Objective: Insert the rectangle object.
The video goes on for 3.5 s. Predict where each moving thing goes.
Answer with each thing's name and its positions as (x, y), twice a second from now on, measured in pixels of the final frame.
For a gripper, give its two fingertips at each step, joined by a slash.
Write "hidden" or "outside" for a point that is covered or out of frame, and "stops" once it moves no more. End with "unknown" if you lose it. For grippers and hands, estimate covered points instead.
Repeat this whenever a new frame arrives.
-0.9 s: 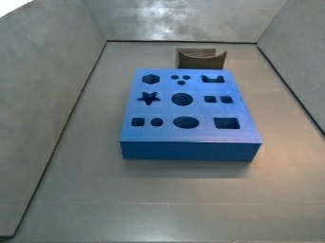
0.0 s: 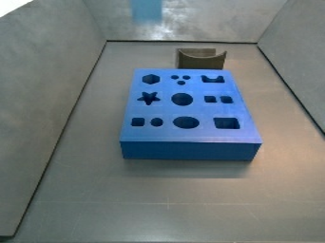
light blue rectangular block: hidden hidden (201, 33) (212, 71) (223, 96) (232, 100) (241, 97) (242, 95)
gripper: outside outside (215, 21)/(184, 21) (227, 71)/(201, 71) (235, 96)/(211, 97) (244, 100)/(220, 100) (255, 96)/(231, 97) (254, 96)/(231, 96)

